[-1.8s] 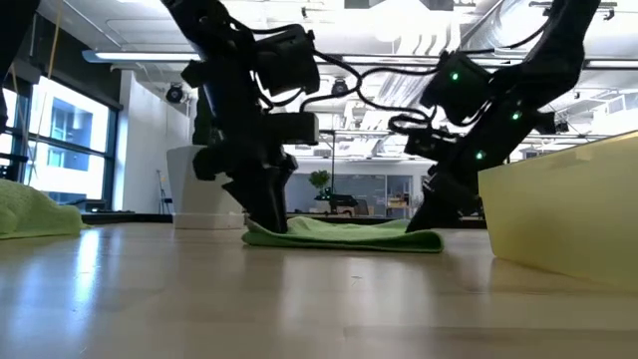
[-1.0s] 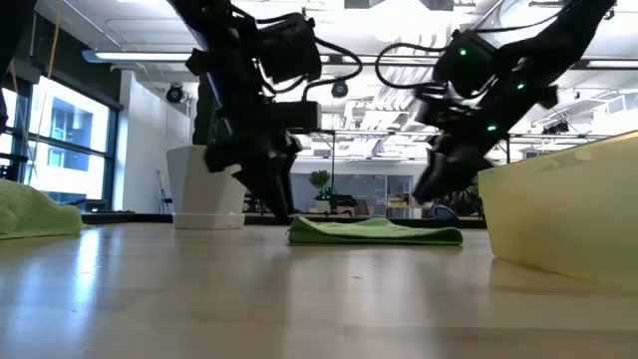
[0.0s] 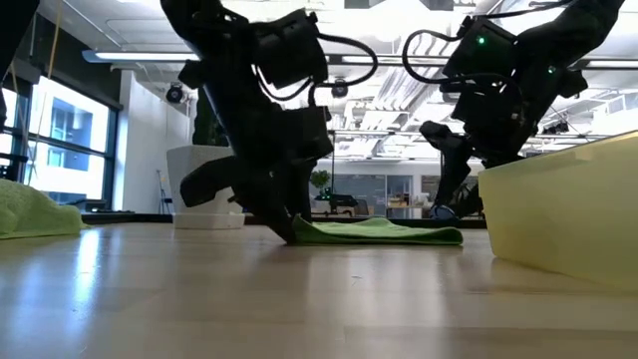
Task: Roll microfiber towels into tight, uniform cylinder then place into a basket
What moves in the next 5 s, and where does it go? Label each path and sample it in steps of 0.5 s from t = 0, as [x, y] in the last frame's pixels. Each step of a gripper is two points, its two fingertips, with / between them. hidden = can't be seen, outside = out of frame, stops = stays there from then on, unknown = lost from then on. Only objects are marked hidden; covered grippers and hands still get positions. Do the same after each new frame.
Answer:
robot's left gripper: [309, 213]/[295, 221] [308, 223]/[299, 228] [304, 226]/[300, 228] [305, 217]/[305, 217] [311, 205]/[311, 205] [312, 199]/[312, 199] [305, 201]/[306, 201] [313, 215]/[314, 215] [313, 216]/[313, 216] [313, 218]/[315, 217] [306, 185]/[313, 189]
robot's right gripper: [455, 215]/[438, 205] [456, 244]/[438, 234] [454, 242]/[445, 238] [452, 231]/[452, 230] [450, 223]/[449, 223] [446, 211]/[445, 211] [443, 222]/[443, 222] [443, 221]/[444, 221] [421, 208]/[420, 207] [433, 237]/[431, 236] [439, 240]/[435, 238]

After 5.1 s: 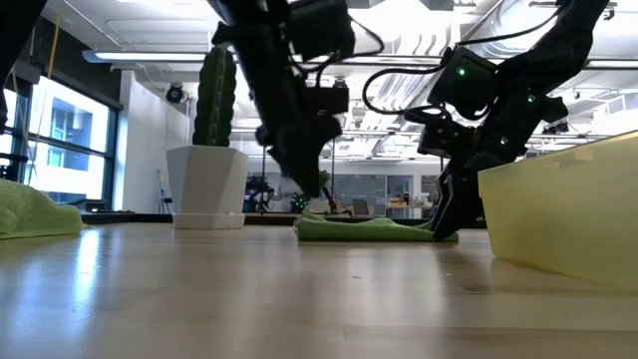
green microfiber towel: [375, 229] [375, 230] [375, 230] [375, 230] [372, 228] [363, 227] [355, 227] stops
robot's left gripper: [312, 176]/[318, 178] [328, 196]/[325, 202] [320, 219]/[319, 226] [312, 229]/[312, 229] [307, 217]/[307, 216] [314, 195]/[315, 194] [296, 215]/[296, 215] stops
robot's right gripper: [439, 240]/[435, 239] [438, 239]/[434, 238] [437, 239]/[433, 238] [437, 240]/[436, 239] [438, 215]/[438, 215] [429, 220]/[429, 220] [411, 235]/[411, 236] [418, 189]/[409, 193] [411, 218]/[402, 211] [415, 225]/[403, 214] [413, 223]/[404, 216]

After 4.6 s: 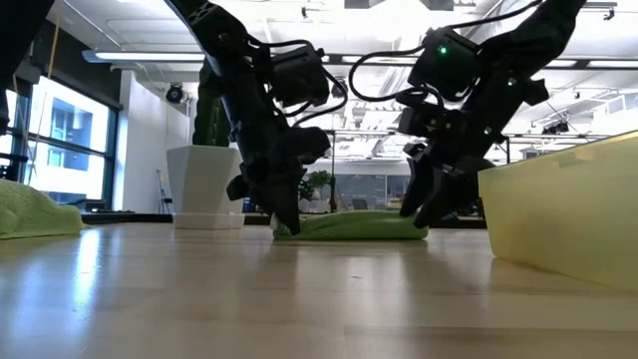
green microfiber towel: [351, 225] [350, 226] [350, 227] [348, 224] [348, 224] [350, 228] [350, 229] [347, 228] [345, 223] [328, 227] [316, 228]
robot's left gripper: [294, 219]/[294, 218] [294, 219]/[295, 218] [296, 217]/[296, 216] [283, 189]/[287, 190] [293, 177]/[288, 179] [299, 203]/[294, 211] [292, 229]/[292, 231] [289, 217]/[289, 216] [285, 197]/[286, 196] [267, 211]/[268, 210] [258, 217]/[259, 216]
robot's right gripper: [415, 225]/[403, 214] [412, 223]/[404, 217] [413, 241]/[405, 234] [415, 243]/[411, 240] [416, 244]/[413, 241] [417, 245]/[413, 242] [416, 245]/[414, 242] [423, 246]/[423, 246] [424, 226]/[424, 226] [397, 236]/[397, 236] [392, 232]/[392, 234]

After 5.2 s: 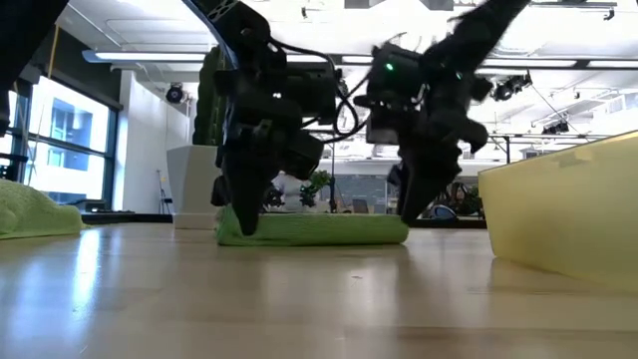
yellow plastic basket: [568, 211] [567, 197] [565, 183] [561, 198] [558, 211] [562, 212] [580, 212] [594, 212] stops
robot's left gripper: [247, 214]/[248, 213] [227, 228]/[228, 227] [230, 229]/[231, 227] [232, 225]/[233, 224] [237, 224]/[237, 223] stops
robot's right gripper: [405, 220]/[400, 224] [399, 215]/[383, 212] [382, 217]/[369, 213] [379, 229]/[361, 219] [388, 139]/[375, 137] [375, 188]/[373, 187] [420, 191]/[407, 194] [476, 184]/[452, 192] [398, 209]/[385, 204] [388, 219]/[374, 211] [382, 249]/[369, 239]

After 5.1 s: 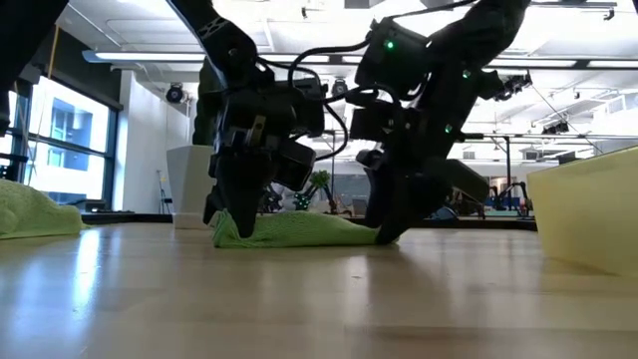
green microfiber towel: [305, 229] [300, 221] [299, 223] [299, 223] [298, 225] [299, 227] [297, 229] [290, 227] [276, 226] [271, 225] [270, 227]
robot's left gripper: [242, 220]/[242, 219] [231, 185]/[232, 178] [225, 163]/[218, 158] [267, 161]/[258, 162] [248, 184]/[243, 186] [248, 212]/[245, 217] [234, 228]/[234, 228] [220, 196]/[221, 194] [203, 227]/[204, 226] stops
robot's right gripper: [384, 251]/[372, 242] [383, 252]/[382, 251] [383, 252]/[383, 252] [382, 252]/[382, 252] [380, 251]/[380, 251] [377, 250]/[377, 250] [375, 248]/[375, 248] [367, 210]/[367, 210] [347, 232]/[347, 234] [354, 184]/[339, 186] [342, 230]/[332, 224]

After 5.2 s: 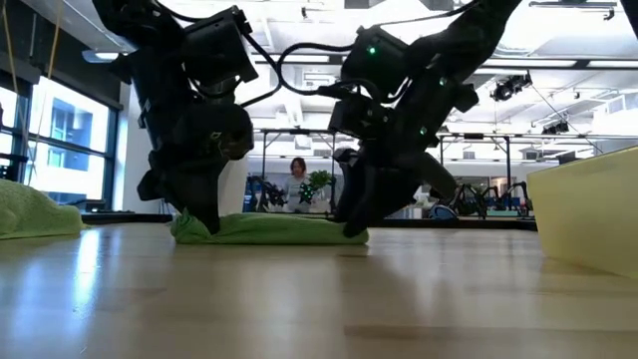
robot's left gripper: [204, 227]/[204, 226] [207, 219]/[211, 216] [194, 176]/[195, 170] [216, 166]/[207, 166] [206, 215]/[196, 224] [193, 216]/[192, 216] [199, 200]/[199, 199] [184, 224]/[186, 224] stops
robot's right gripper: [347, 233]/[337, 227] [354, 256]/[341, 247] [353, 256]/[349, 253] [350, 254]/[350, 254] [349, 254]/[349, 253] [352, 251]/[352, 251] [368, 238]/[368, 239] [357, 231]/[357, 235] [369, 176]/[354, 182] [341, 215]/[329, 209] [344, 241]/[336, 235]

